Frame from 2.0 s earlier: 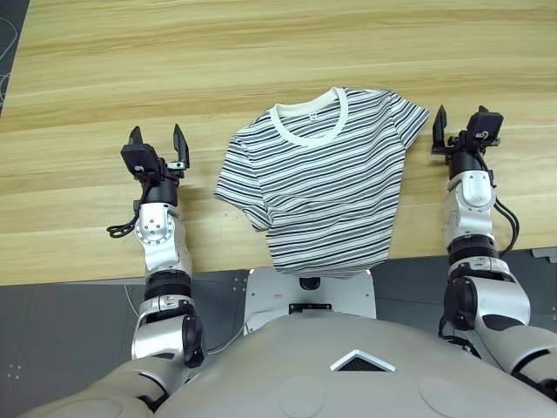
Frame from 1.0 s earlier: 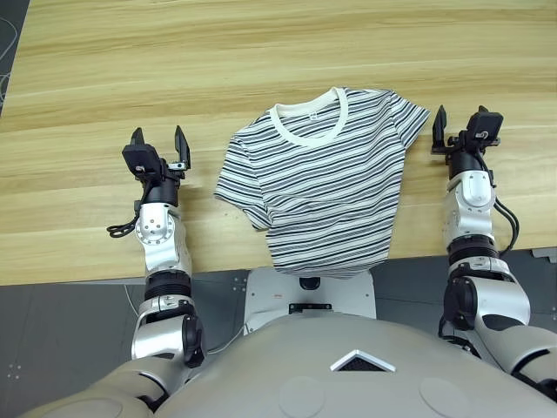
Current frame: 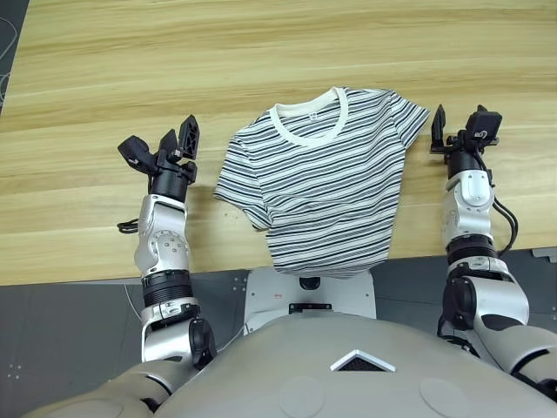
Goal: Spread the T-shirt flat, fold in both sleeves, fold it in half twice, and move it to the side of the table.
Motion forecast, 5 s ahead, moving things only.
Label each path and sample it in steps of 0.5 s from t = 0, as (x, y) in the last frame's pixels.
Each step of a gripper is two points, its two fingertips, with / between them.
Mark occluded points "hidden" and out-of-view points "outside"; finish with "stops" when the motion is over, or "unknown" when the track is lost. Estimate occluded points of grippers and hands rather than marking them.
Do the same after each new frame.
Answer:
black-and-white striped T-shirt: (319, 178) (319, 178) (319, 178) (319, 178) (320, 179) (313, 179) (305, 177) (299, 177) stops
left gripper: (173, 129)/(192, 114) (207, 152)/(230, 144) (229, 137)/(251, 130) (232, 133)/(251, 130) (240, 140)/(248, 137) (233, 145)/(239, 142) (222, 148)/(228, 146) (215, 152)/(221, 150) (213, 155)/(219, 154) (211, 156)/(216, 155) (209, 157)/(214, 155)
right gripper: (440, 104)/(480, 104) (436, 99)/(476, 99) (433, 98)/(473, 98) (433, 97)/(473, 97) (432, 96)/(473, 96) (404, 85)/(444, 82) (370, 72)/(409, 64) (348, 80)/(380, 68) (347, 103)/(369, 89) (350, 100)/(367, 93) (354, 96)/(366, 91)

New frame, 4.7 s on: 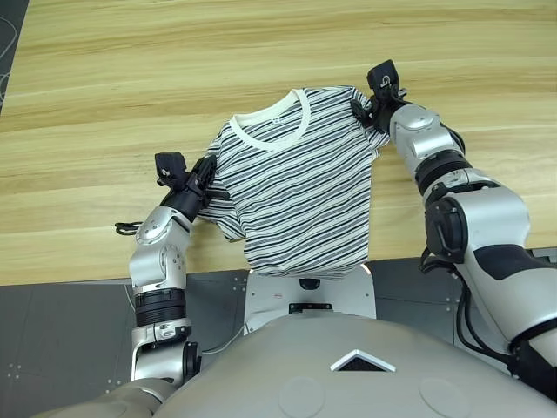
black-and-white striped T-shirt: (298, 177) (298, 176) (299, 176) (293, 173) (293, 175) (292, 164) hidden (296, 137) (320, 98) (343, 60) (330, 91)
left gripper: (210, 157)/(215, 155) (209, 156)/(214, 155) (208, 156)/(213, 154) (191, 134)/(198, 132) (179, 118)/(187, 117) (170, 109)/(178, 107) outside (243, 198)/(245, 202) outside outside outside
right gripper: (352, 99)/(366, 94) (356, 94)/(366, 90) (360, 88)/(365, 85) (366, 97)/(371, 92) (402, 130)/(405, 121) (421, 111)/(426, 102) outside (352, 176)/(352, 169) outside outside outside

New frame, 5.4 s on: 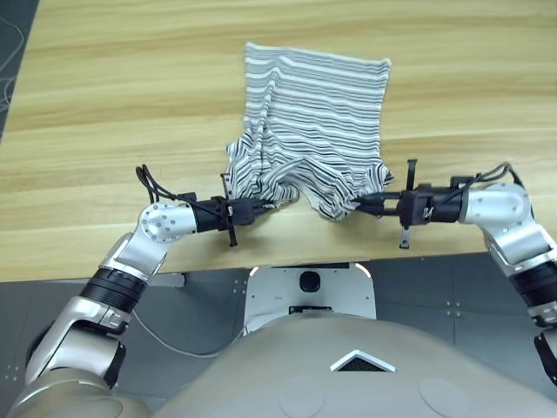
black-and-white striped T-shirt: (312, 131) (309, 127) (308, 131) (305, 138) (305, 140) (309, 142) (313, 142) (313, 141) (314, 142) (323, 146) (326, 148)
left gripper: (273, 202)/(273, 206) (257, 186)/(258, 191) (231, 158)/(238, 172) (205, 102)/(219, 129) (224, 99)/(232, 125) (226, 147)/(228, 168) (217, 146)/(220, 166) (221, 137)/(225, 159) (232, 149)/(235, 171) (237, 161)/(240, 181) (238, 166)/(240, 186)
right gripper: (350, 206)/(351, 200) (360, 188)/(361, 182) (380, 193)/(381, 176) (385, 162)/(389, 134) (361, 133)/(368, 105) (367, 142)/(371, 118) (388, 84)/(400, 57) (392, 124)/(403, 97) (401, 183)/(404, 158) (427, 202)/(431, 179) (442, 129)/(459, 106)

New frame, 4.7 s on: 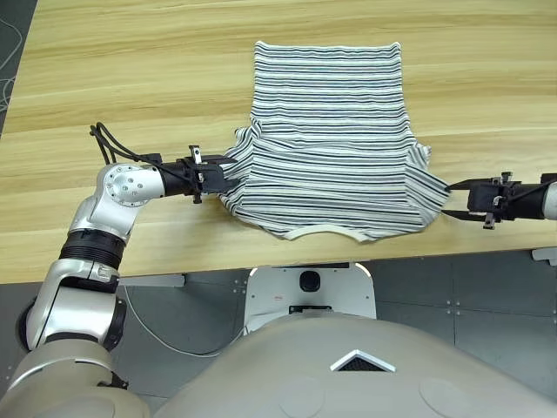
left gripper: (238, 161)/(240, 181) (238, 169)/(240, 189) (170, 100)/(191, 121) (191, 190)/(214, 187) (204, 182)/(220, 179) (217, 175)/(225, 170) (221, 170)/(228, 166) (230, 170)/(236, 169) (254, 182)/(262, 186) (254, 163)/(272, 174) (246, 148)/(269, 160)
right gripper: (440, 211)/(445, 188) (443, 75)/(469, 50) (406, 111)/(428, 91) (403, 115)/(427, 99) (401, 108)/(427, 91) (399, 102)/(426, 84) (400, 104)/(427, 86) (401, 106)/(428, 88) (401, 107)/(427, 90) (399, 106)/(426, 90) (406, 152)/(426, 146)

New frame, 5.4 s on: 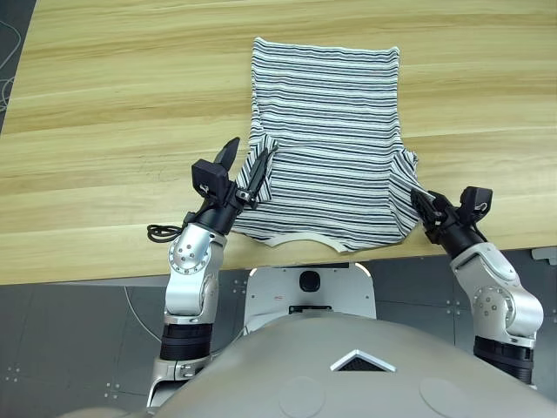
left gripper: (239, 137)/(267, 148) (236, 136)/(264, 147) (232, 137)/(261, 147) (233, 138)/(261, 149) (233, 139)/(262, 150) (234, 139)/(262, 150) (234, 140)/(263, 151) (234, 141)/(263, 152) (232, 92)/(254, 118) (229, 10)/(240, 62) (219, 172)/(211, 205)
right gripper: (412, 188)/(426, 191) (418, 183)/(427, 186) (426, 179)/(433, 181) (393, 181)/(398, 178) (377, 185)/(381, 179) (378, 190)/(382, 183) (372, 180)/(386, 165) (401, 138)/(424, 125) (386, 158)/(404, 141) (413, 137)/(430, 112) (417, 208)/(417, 188)

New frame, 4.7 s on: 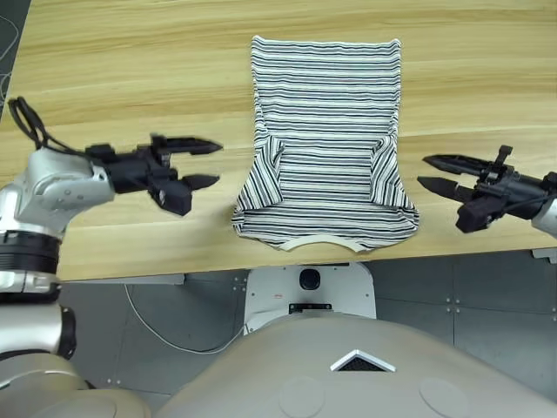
black-and-white striped T-shirt: (325, 148) (325, 148) (325, 148) (325, 148) (325, 148) (325, 149) (316, 166) (313, 148) (313, 127) (313, 114) (318, 107)
left gripper: (223, 146)/(219, 178) (217, 190)/(206, 223) (247, 187)/(237, 217) (258, 190)/(249, 218) (255, 201)/(249, 217) (252, 212)/(250, 216) (261, 250)/(259, 255) (246, 197)/(245, 205) (237, 137)/(243, 149) (243, 104)/(248, 109) (239, 64)/(246, 69)
right gripper: (417, 179)/(423, 159) (418, 227)/(413, 207) (412, 233)/(405, 214) (402, 227)/(396, 209) (397, 226)/(392, 216) (393, 226)/(389, 222) (388, 240)/(384, 234) (384, 185)/(387, 176) (386, 104)/(394, 97) (380, 66)/(389, 60) (397, 67)/(403, 63)

